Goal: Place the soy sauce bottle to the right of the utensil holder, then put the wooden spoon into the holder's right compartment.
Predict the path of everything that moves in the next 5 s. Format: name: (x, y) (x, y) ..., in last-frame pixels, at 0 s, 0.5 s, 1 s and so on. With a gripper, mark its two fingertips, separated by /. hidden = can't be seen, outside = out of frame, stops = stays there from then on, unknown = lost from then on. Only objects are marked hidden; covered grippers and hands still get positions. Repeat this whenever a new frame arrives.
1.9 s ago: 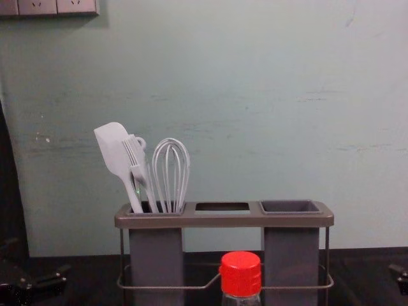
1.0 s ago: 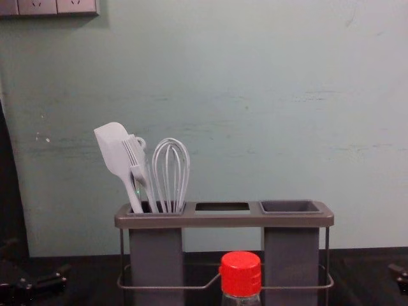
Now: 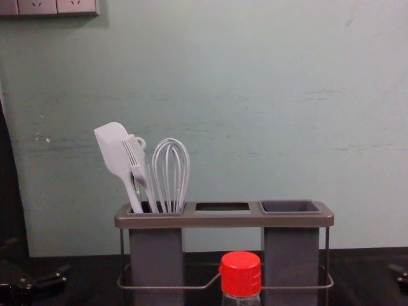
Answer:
soy sauce bottle with red cap: (241, 287) (241, 287) (241, 287) (241, 287) (241, 287) (241, 287) (241, 287) (241, 287) (241, 287) (237, 289) (249, 287)
robot's right gripper: (395, 272)/outside (407, 254)/outside outside outside outside/(360, 280) outside/(301, 257) (222, 294)/(265, 250) outside/(248, 265) (204, 305)/(246, 266) (215, 293)/(237, 272) (221, 291)/(239, 274)

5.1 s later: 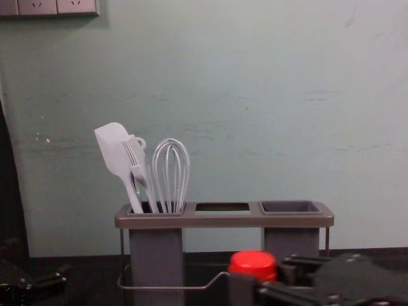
soy sauce bottle with red cap: (252, 286) (362, 294) (400, 286) (392, 266) (375, 255) (366, 253) (361, 259) (358, 261) stops
robot's right gripper: (230, 288)/(247, 271) (386, 247)/(398, 233) outside (397, 212)/outside (368, 198)/(381, 194) (359, 200)/(373, 195) (351, 205)/(365, 201) (348, 208)/(363, 202) (341, 210)/(372, 199) (363, 167)/(395, 158) (328, 191)/(358, 170)

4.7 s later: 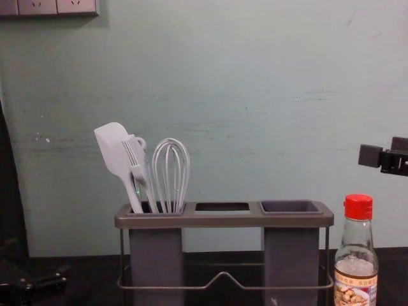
robot's right gripper: (363, 156)/(394, 146) (302, 246)/(335, 217) outside outside outside outside outside outside outside (230, 266)/(267, 237) (235, 135)/(274, 115)

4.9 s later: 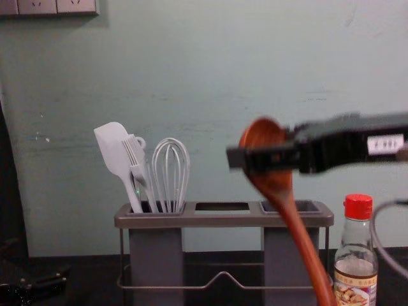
wooden spoon: (288, 209) (281, 136) (275, 62) (271, 78) (268, 95) (272, 114) (274, 133) (277, 160) (277, 192) (277, 207) (277, 209)
robot's right gripper: (233, 158)/(271, 136) (243, 23)/(283, 17) outside (231, 33)/(265, 31) (237, 45)/(270, 41) (238, 66)/(272, 60) (238, 85)/(271, 78) (246, 110)/(279, 104) (251, 143)/(283, 136) (254, 162)/(285, 154) (254, 167)/(284, 158)

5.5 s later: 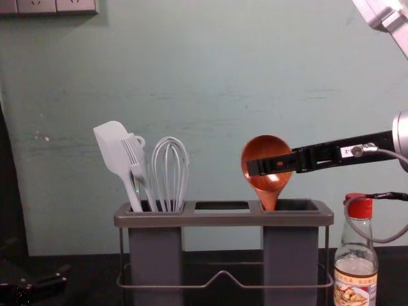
robot's right gripper: (251, 170)/(288, 158) (251, 168)/(288, 157) (251, 169)/(287, 158) (264, 158)/(305, 146) (281, 159)/(334, 142) (317, 196)/(381, 178) (366, 253)/outside (365, 285)/outside (366, 282)/outside stops

